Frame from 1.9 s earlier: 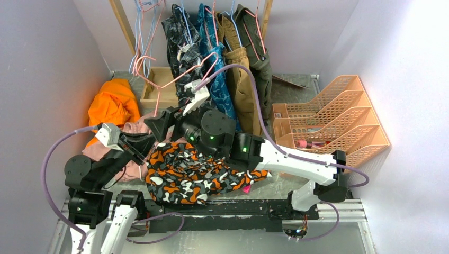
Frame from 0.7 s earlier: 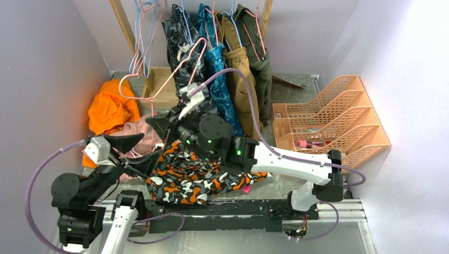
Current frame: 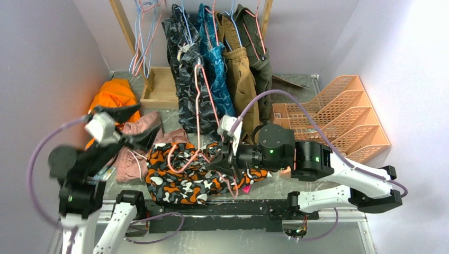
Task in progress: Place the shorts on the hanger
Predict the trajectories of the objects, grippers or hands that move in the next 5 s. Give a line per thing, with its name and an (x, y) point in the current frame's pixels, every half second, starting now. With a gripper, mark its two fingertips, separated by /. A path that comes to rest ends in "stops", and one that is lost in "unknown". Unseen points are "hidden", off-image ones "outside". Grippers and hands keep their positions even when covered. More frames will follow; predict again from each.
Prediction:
pink wire hanger: (206, 137) (213, 161) (206, 170) (203, 176) (201, 179) (197, 180) (198, 184) (200, 175) (203, 164) (203, 159) (207, 155)
robot's left gripper: (141, 104)/(161, 121) (157, 117)/(172, 139) (164, 133)/(175, 160) (164, 137)/(173, 164) (173, 140)/(178, 166) (179, 146)/(180, 164) (180, 160)/(180, 160) (181, 157)/(181, 158) (180, 152)/(181, 153) (179, 149)/(179, 150) (179, 149)/(179, 149)
robot's right gripper: (206, 165)/(206, 165) (216, 190)/(216, 190) (209, 200)/(209, 200) (210, 198)/(210, 197) (210, 201)/(210, 201) (205, 199)/(205, 199) (206, 194)/(206, 193) (204, 184)/(203, 180) (196, 164)/(199, 154) (194, 144)/(200, 138) (193, 141)/(193, 141)

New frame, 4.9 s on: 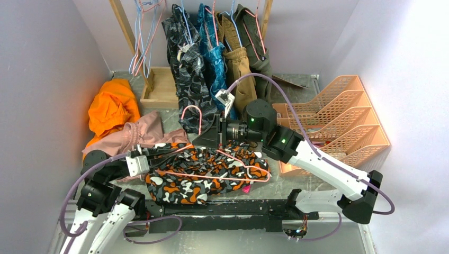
pink wire hanger: (203, 156) (227, 147) (222, 155) (214, 163) (214, 161) (215, 157) (216, 159) (219, 159) (228, 158) (226, 163) (218, 165)
robot's left gripper: (179, 149)/(179, 150) (172, 131)/(183, 154) (186, 134)/(188, 158) (197, 144)/(193, 168) (202, 157)/(202, 161) (203, 156)/(203, 156) (204, 158)/(204, 159) (204, 159)/(204, 159) (193, 144)/(198, 166) (198, 143)/(198, 168) (208, 153)/(204, 167)
robot's right gripper: (193, 141)/(193, 141) (217, 135)/(217, 135) (217, 150)/(217, 150) (208, 154)/(208, 154) (207, 155)/(207, 154) (208, 157)/(211, 146) (212, 159)/(215, 152) (210, 152)/(211, 151) (224, 145)/(224, 144) (219, 156)/(220, 155) (214, 156)/(214, 156)

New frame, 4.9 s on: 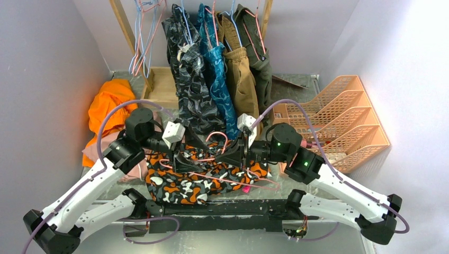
pink wire hanger: (219, 166) (216, 161) (217, 161) (217, 159) (233, 156) (235, 156) (236, 157) (236, 157) (236, 157) (230, 159) (216, 156)
robot's left gripper: (208, 150)/(203, 169) (208, 159)/(208, 160) (207, 158)/(207, 159) (206, 141)/(206, 164) (171, 144)/(187, 146) (167, 168)/(182, 161) (172, 169)/(180, 165) (176, 146)/(176, 146) (175, 141)/(175, 141) (175, 142)/(175, 142) (186, 138)/(186, 139)
robot's right gripper: (215, 157)/(215, 157) (212, 153)/(213, 152) (212, 156)/(212, 153) (214, 151)/(214, 150) (230, 145)/(231, 144) (235, 144)/(235, 144) (233, 146)/(234, 145) (235, 146)/(235, 145) (232, 150)/(232, 149) (227, 152)/(227, 151) (205, 155)/(205, 155)

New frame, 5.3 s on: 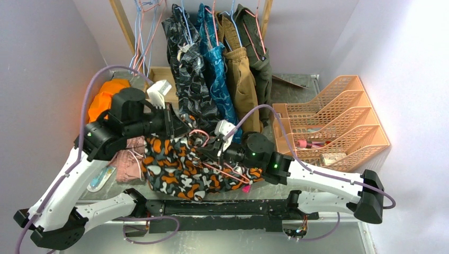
pink wire hanger: (205, 152) (198, 148) (197, 146) (205, 144) (218, 143) (218, 145) (217, 145) (218, 144) (215, 141) (209, 138) (205, 136)
orange camouflage shorts: (192, 163) (183, 157) (179, 155) (184, 150) (197, 146) (198, 148) (194, 145) stops
robot's left gripper: (190, 130)/(190, 130) (193, 128)/(193, 128) (190, 114)/(200, 120) (160, 121)/(172, 133) (163, 130)/(178, 140) (178, 126)/(185, 131) (161, 111)/(161, 111) (162, 98)/(181, 109) (167, 116)/(178, 127) (184, 122)/(197, 132) (184, 122)/(198, 130)
robot's right gripper: (196, 147)/(196, 146) (192, 140)/(192, 139) (196, 141)/(197, 140) (211, 136)/(211, 136) (224, 136)/(224, 136) (222, 138)/(222, 138) (228, 140)/(229, 140) (228, 140)/(228, 140) (221, 133)/(222, 133) (214, 129)/(215, 128) (208, 127)/(208, 126)

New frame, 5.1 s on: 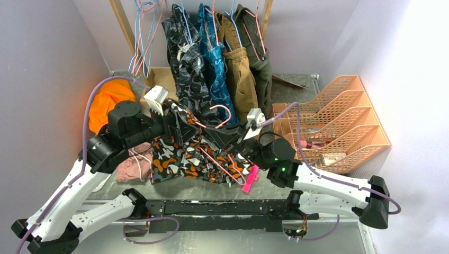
pink wire hanger: (204, 136) (201, 136) (198, 133) (185, 124) (178, 124) (184, 123) (193, 120) (216, 126) (230, 139) (234, 151) (230, 154)
orange camouflage shorts: (191, 147) (190, 146) (187, 143) (174, 131) (165, 132) (170, 132) (176, 129) (188, 134) (201, 149) (208, 162) (206, 166)
robot's left gripper: (183, 123)/(198, 130) (191, 126)/(193, 127) (197, 124)/(197, 124) (201, 111)/(201, 111) (201, 112)/(201, 112) (199, 119)/(201, 123) (194, 120)/(200, 133) (166, 123)/(172, 147) (141, 106)/(154, 135) (179, 112)/(187, 135) (194, 118)/(197, 141)
robot's right gripper: (206, 126)/(206, 126) (203, 127)/(203, 127) (202, 123)/(202, 122) (193, 112)/(193, 112) (185, 112)/(185, 112) (194, 111)/(194, 111) (201, 107)/(201, 106) (226, 112)/(226, 112) (249, 129)/(249, 129) (244, 142)/(244, 141) (237, 146)/(237, 145)

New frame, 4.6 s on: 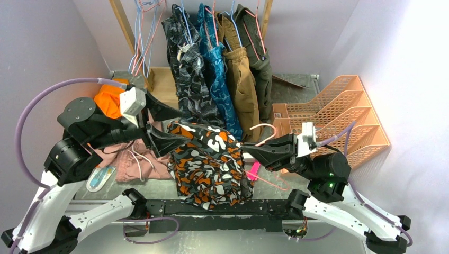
pink wire hanger: (234, 154) (229, 154) (225, 155) (225, 155) (224, 152) (220, 149) (212, 138) (207, 138) (220, 141) (232, 143) (233, 149)
orange camouflage shorts: (208, 164) (206, 167) (203, 170) (200, 171) (196, 167) (194, 164) (194, 161) (192, 160) (199, 157) (205, 155) (207, 161)
robot's left gripper: (185, 113)/(191, 137) (195, 123)/(197, 145) (197, 144)/(197, 151) (200, 148)/(200, 149) (196, 142)/(196, 142) (203, 134)/(203, 134) (210, 131)/(210, 131) (207, 124)/(206, 143) (178, 115)/(180, 146) (172, 116)/(178, 131) (168, 116)/(178, 140)
robot's right gripper: (243, 144)/(243, 143) (235, 146)/(235, 146) (220, 145)/(220, 144) (222, 144)/(222, 144) (222, 143)/(222, 143) (217, 142)/(217, 141) (216, 126)/(216, 126) (214, 126)/(214, 126) (228, 129)/(228, 128) (242, 136)/(242, 136) (245, 139)/(245, 138)

